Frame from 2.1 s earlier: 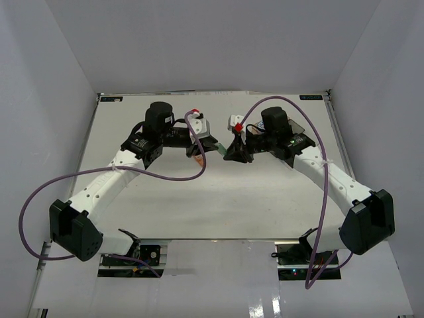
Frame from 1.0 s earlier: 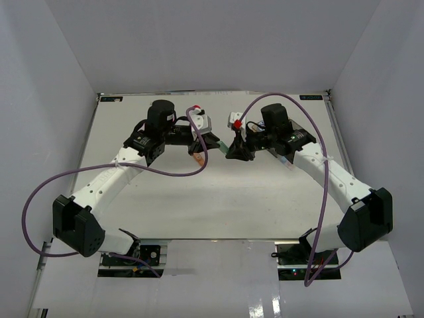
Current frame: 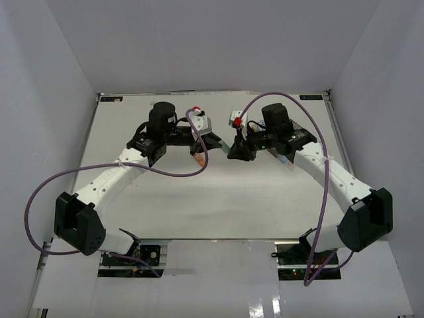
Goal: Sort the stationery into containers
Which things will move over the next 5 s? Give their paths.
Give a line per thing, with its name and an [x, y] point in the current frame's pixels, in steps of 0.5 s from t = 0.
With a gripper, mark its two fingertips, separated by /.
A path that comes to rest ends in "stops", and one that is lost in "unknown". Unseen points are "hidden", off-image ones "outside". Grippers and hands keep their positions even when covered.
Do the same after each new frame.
green correction tape: [225, 147] [225, 146] [241, 144] [283, 148] [295, 153] [294, 154] hidden [294, 154] [294, 154] [294, 154] hidden
orange correction tape: [198, 157] [198, 157] [198, 157] [198, 157] [198, 157] [198, 157] [198, 157] [198, 157] hidden hidden [208, 140]
robot's left gripper: [222, 144]/[223, 147] [222, 141]/[223, 145] [206, 117]/[214, 132] [173, 131]/[193, 138] [168, 131]/[189, 136] [173, 144]/[193, 143] [187, 166]/[207, 162] [196, 161]/[211, 157] [195, 165]/[205, 162] [195, 166]/[200, 165] [195, 161]/[201, 161]
robot's right gripper: [226, 155]/[226, 153] [225, 154]/[226, 152] [238, 160]/[239, 158] [293, 145]/[295, 146] [290, 150]/[301, 155] [274, 137]/[292, 137] [268, 151]/[287, 149] [266, 158]/[285, 155] [266, 159]/[284, 156] [264, 160]/[282, 157] [258, 164]/[273, 159]

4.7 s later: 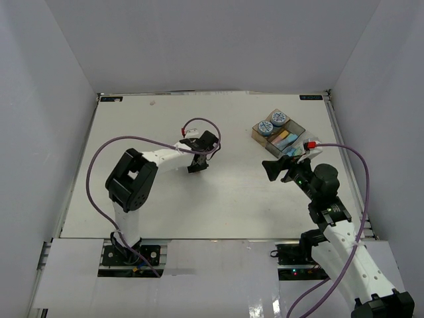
orange correction tape: hidden [209, 140] [224, 136] [227, 135] [227, 138] [226, 140] [226, 142] [227, 142] [226, 144] [223, 148] [220, 151]
robot's left gripper: [193, 169]/[198, 168] [201, 150]/[206, 151] [213, 143]/[217, 147] [219, 141]/[223, 145] [219, 145]/[222, 149] [218, 146]/[222, 150] [217, 147]/[220, 151] [218, 148]/[221, 152] [218, 149]/[221, 154] [217, 151]/[219, 156] [212, 154]/[214, 160]
robot's right gripper: [263, 161]/[280, 157] [254, 162]/[269, 157] [243, 156]/[257, 153] [227, 157]/[240, 152] [223, 149]/[236, 144] [224, 145]/[236, 140] [225, 142]/[239, 137] [227, 141]/[242, 136] [230, 138]/[245, 132] [233, 140]/[249, 135] [235, 136]/[249, 130]

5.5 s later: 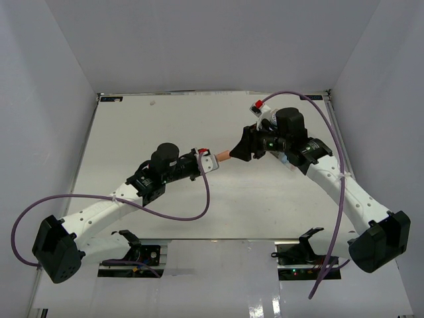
orange correction tape: [222, 156] [223, 157] [223, 158] [221, 163] [217, 166] [215, 168] [227, 166] [277, 153] [292, 156] [299, 157] [299, 157]
robot's left gripper: [214, 157]/[216, 163] [214, 158]/[216, 164] [214, 158]/[216, 164] [211, 164]/[213, 169] [208, 168]/[210, 173] [205, 170]/[207, 175] [207, 151]/[215, 169] [201, 136]/[216, 156] [186, 133]/[208, 143] [183, 133]/[205, 141] [159, 124]/[185, 126]
robot's right gripper: [229, 154]/[237, 149] [225, 158]/[229, 155] [224, 157]/[226, 156] [221, 163]/[223, 162] [217, 167]/[219, 166] [213, 169]/[215, 168] [227, 166]/[229, 165] [285, 150]/[287, 150] [306, 142]/[309, 142] [291, 144]/[309, 149] [320, 123]/[347, 127]

